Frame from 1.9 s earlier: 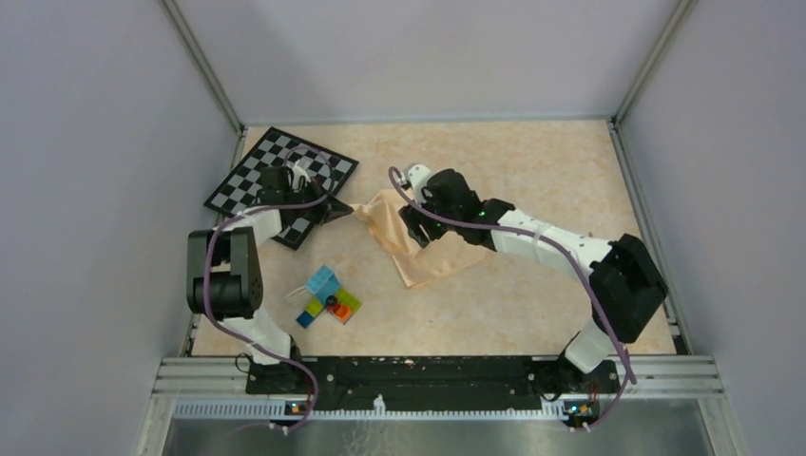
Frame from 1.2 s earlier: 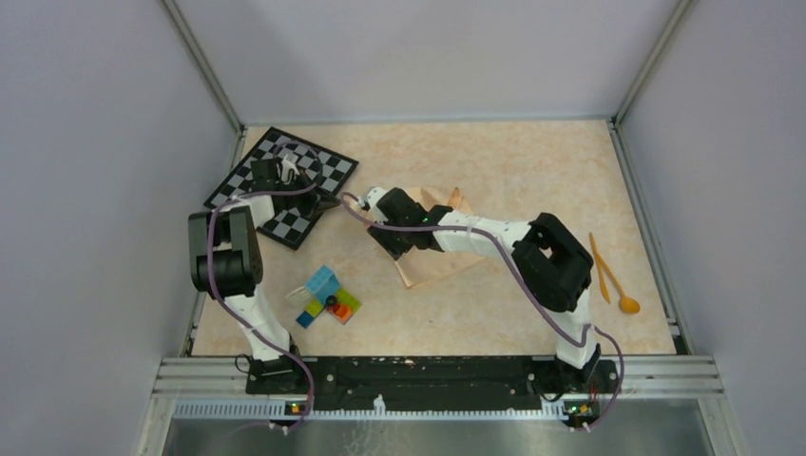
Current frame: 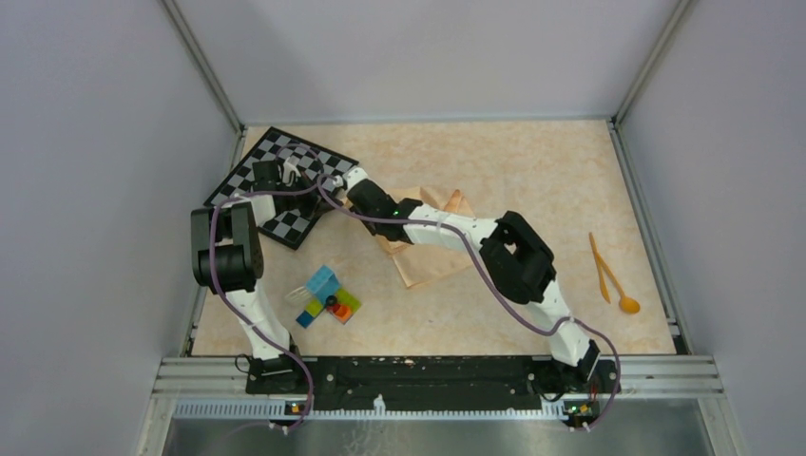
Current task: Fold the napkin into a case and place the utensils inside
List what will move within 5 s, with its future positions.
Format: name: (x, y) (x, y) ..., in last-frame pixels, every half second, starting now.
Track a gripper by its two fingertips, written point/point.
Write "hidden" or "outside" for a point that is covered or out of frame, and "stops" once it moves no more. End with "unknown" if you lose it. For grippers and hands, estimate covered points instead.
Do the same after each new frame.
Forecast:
robot's left gripper: (342, 203)/(342, 203) (342, 203)/(342, 203) (342, 203)/(342, 203) (342, 203)/(342, 203) (341, 202)/(341, 202) (341, 202)/(341, 202) (341, 202)/(341, 202) (341, 202)/(341, 202) (341, 201)/(341, 201) (342, 201)/(342, 201) (363, 193)/(363, 193)
robot's right gripper: (374, 219)/(374, 219) (370, 222)/(370, 221) (373, 232)/(374, 231) (376, 240)/(385, 233) (388, 250)/(394, 244) (381, 253)/(393, 242) (385, 254)/(391, 248) (389, 251)/(389, 251) (387, 248)/(387, 248) (396, 242)/(396, 241) (431, 208)/(431, 208)

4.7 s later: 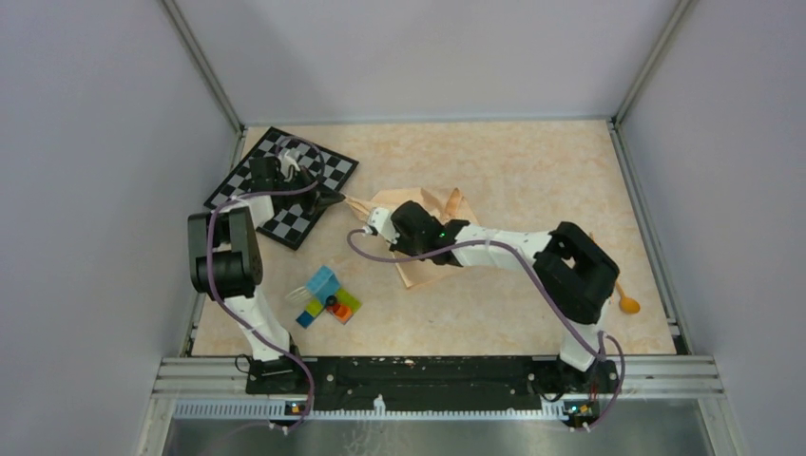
robot's left gripper: (345, 196)/(345, 196) (383, 204)/(383, 204) (407, 236)/(407, 236) (415, 271)/(415, 271) (416, 284)/(416, 284) (415, 287)/(415, 287) (416, 287)/(416, 287) (416, 288)/(416, 288) (409, 296)/(414, 294) (407, 294)/(411, 293) (405, 302)/(407, 301)
robot's right gripper: (412, 242)/(412, 242) (458, 190)/(458, 189) (474, 191)/(474, 191) (479, 214)/(479, 214) (479, 236)/(479, 235) (477, 241)/(477, 241) (463, 235)/(488, 217) (486, 262)/(502, 280) (491, 256)/(498, 273) (496, 259)/(506, 273) (497, 263)/(508, 275)

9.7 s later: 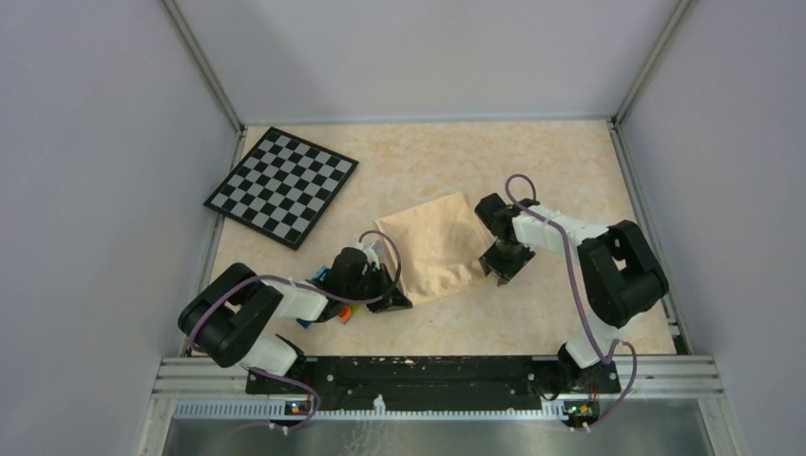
peach cloth napkin: (435, 248) (435, 248) (435, 248) (435, 249) (435, 249) (435, 248) (439, 243) (436, 224) (434, 226) (433, 230) (433, 235)
robot's left gripper: (411, 305)/(411, 305) (410, 306)/(410, 306) (410, 306)/(410, 306) (410, 306)/(410, 306) (408, 308)/(408, 308) (409, 295)/(409, 295) (396, 220)/(396, 220) (381, 164)/(381, 164) (368, 147)/(368, 147) (373, 155)/(373, 155) (397, 210)/(397, 210)
robot's right gripper: (490, 275)/(500, 284) (493, 272)/(502, 280) (491, 271)/(501, 279) (492, 274)/(495, 276) (493, 279)/(493, 279) (487, 259)/(488, 259) (471, 185)/(471, 185) (443, 126)/(443, 126) (441, 127)/(441, 127) (443, 127)/(443, 127) (450, 166)/(451, 166)

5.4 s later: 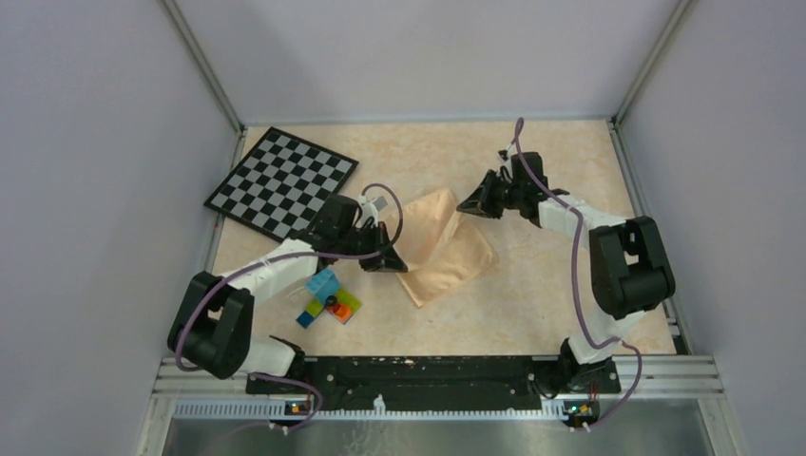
peach cloth napkin: (438, 246) (444, 250) (445, 253) (445, 253) (446, 252) (449, 248) stops
robot's left gripper: (407, 269)/(407, 269) (423, 297)/(423, 297) (426, 311)/(426, 311) (423, 314)/(431, 313) (404, 292)/(409, 290) (402, 267)/(405, 267) (397, 256)/(403, 256) (417, 265)/(423, 264) (421, 302)/(427, 301) (428, 280)/(428, 280) (419, 294)/(419, 294)
robot's right gripper: (459, 208)/(459, 208) (475, 232)/(475, 232) (477, 243)/(477, 243) (481, 246)/(481, 246) (485, 251)/(485, 251) (488, 254)/(489, 254) (499, 264)/(508, 267) (477, 244)/(490, 250) (474, 257)/(491, 262) (421, 223)/(426, 227) (394, 237)/(397, 239)

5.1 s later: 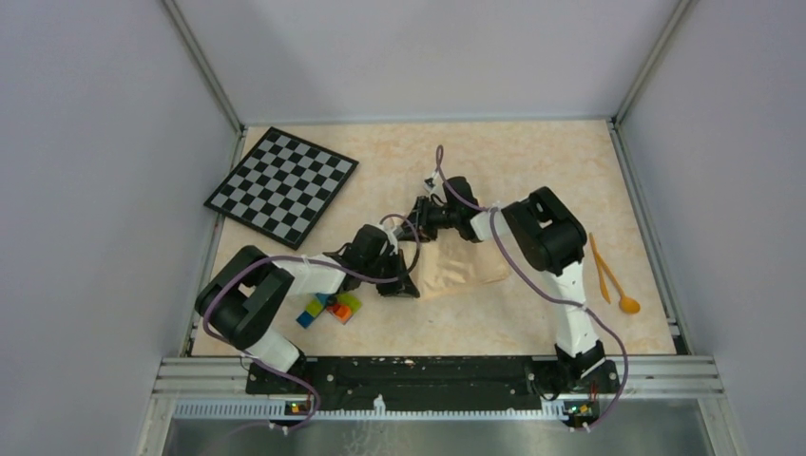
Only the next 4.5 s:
robot's left gripper: (419, 294)/(419, 294) (419, 294)/(419, 294) (424, 253)/(436, 253) (413, 260)/(426, 257) (410, 270)/(423, 267) (408, 273)/(422, 270) (411, 289)/(420, 287) (409, 296)/(413, 295) (412, 298)/(416, 297) (414, 299)/(418, 299)
robot's right gripper: (393, 235)/(396, 238) (388, 196)/(396, 201) (483, 228)/(496, 235) (500, 262)/(509, 269) (500, 266)/(508, 272) (502, 271)/(505, 273) (484, 257)/(484, 257) (431, 239)/(432, 239) (413, 227)/(413, 227) (402, 219)/(402, 219)

